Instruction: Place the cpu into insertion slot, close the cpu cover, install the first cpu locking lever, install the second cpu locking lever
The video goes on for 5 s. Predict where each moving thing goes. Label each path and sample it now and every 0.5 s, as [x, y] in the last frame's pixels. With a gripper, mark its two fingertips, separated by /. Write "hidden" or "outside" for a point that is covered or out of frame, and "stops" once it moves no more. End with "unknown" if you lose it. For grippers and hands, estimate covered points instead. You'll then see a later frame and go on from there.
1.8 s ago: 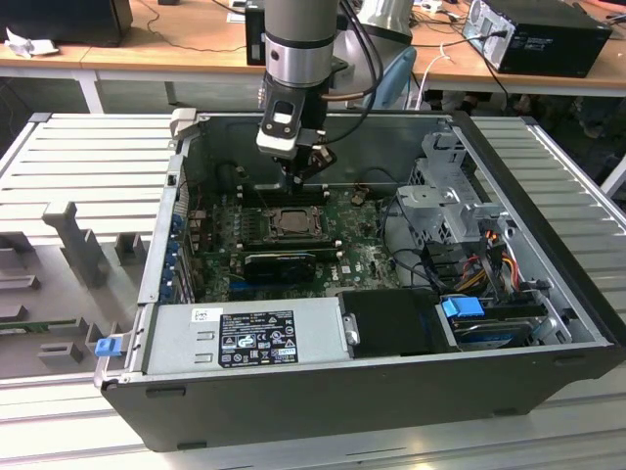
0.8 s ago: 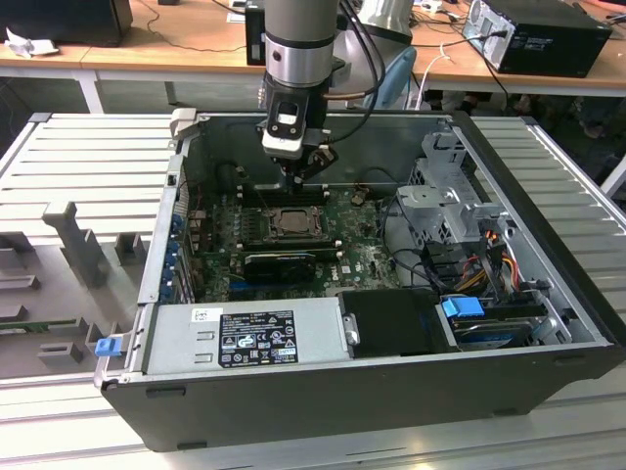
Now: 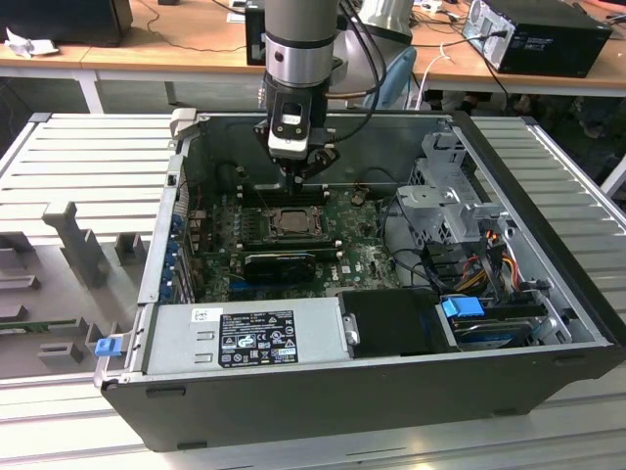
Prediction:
gripper: [291, 202]/[291, 202] [292, 201]/[291, 200] [292, 195]/[291, 195] [292, 189]/[292, 189] stops

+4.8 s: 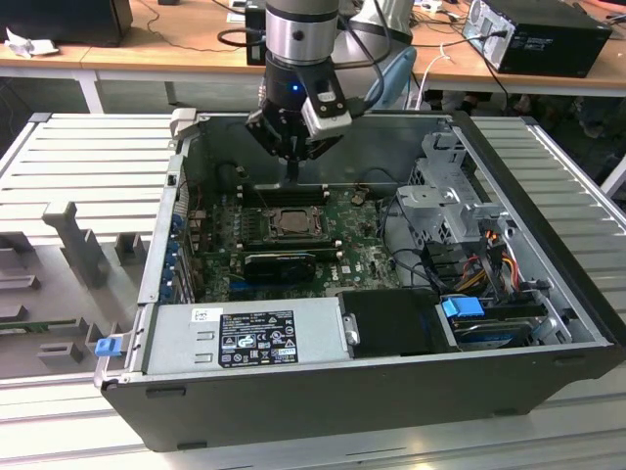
gripper: [290, 189]/[290, 189] [290, 189]/[290, 189] [290, 189]/[289, 189] [289, 189]/[289, 189] [279, 191]/[279, 191] [276, 197]/[275, 197] [264, 201]/[264, 201] [252, 203]/[252, 203] [242, 203]/[242, 203] [239, 200]/[239, 200] [238, 197]/[238, 197]

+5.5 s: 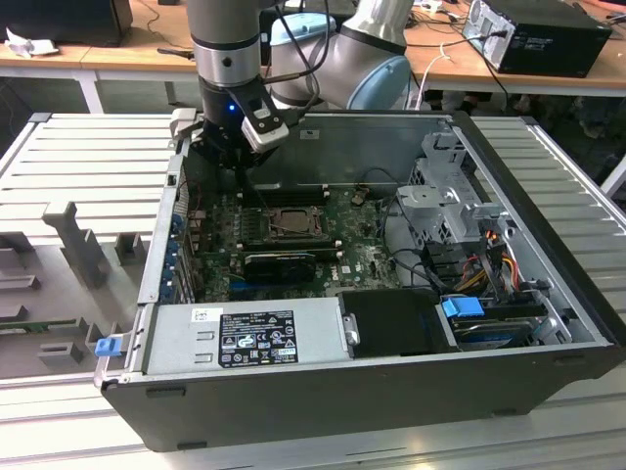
thin metal CPU locking lever: [260, 196] [260, 196] [261, 195] [262, 195] [264, 194] [266, 193] [275, 195] [290, 199] stops
gripper: [238, 196]/[238, 196] [238, 196]/[238, 196] [240, 196]/[239, 196] [243, 196]/[243, 196] [247, 196]/[247, 196] [254, 196]/[253, 196] [260, 196]/[259, 196] [266, 197]/[265, 197] [269, 196]/[269, 196] [272, 193]/[271, 193] [273, 189]/[273, 189]

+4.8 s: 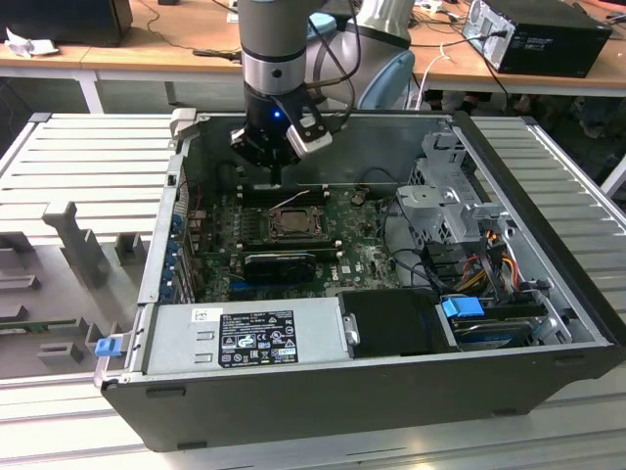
gripper: [273, 191]/[272, 191] [274, 187]/[274, 187] [278, 194]/[278, 194] [283, 200]/[283, 200] [286, 204]/[286, 204] [291, 204]/[290, 204] [294, 205]/[294, 205] [296, 206]/[296, 206] [299, 207]/[299, 207] stops

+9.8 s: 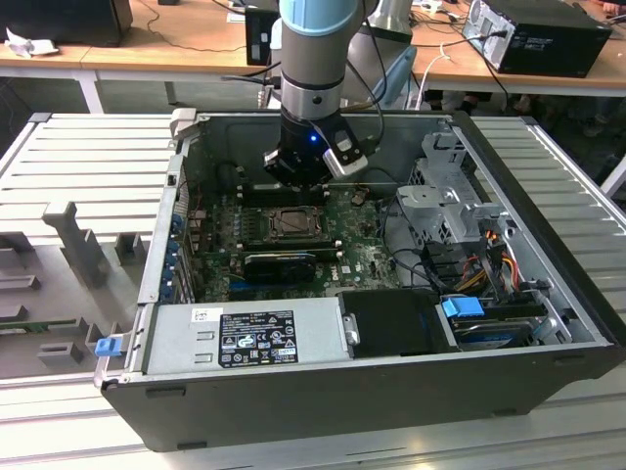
gripper: [302, 210]/[301, 210] [302, 211]/[301, 211] [302, 210]/[302, 210] [302, 206]/[302, 206] [302, 208]/[302, 208] [303, 211]/[303, 211] [303, 210]/[303, 210] [304, 215]/[304, 215] [305, 218]/[305, 219] [306, 224]/[306, 224] [307, 230]/[307, 230]

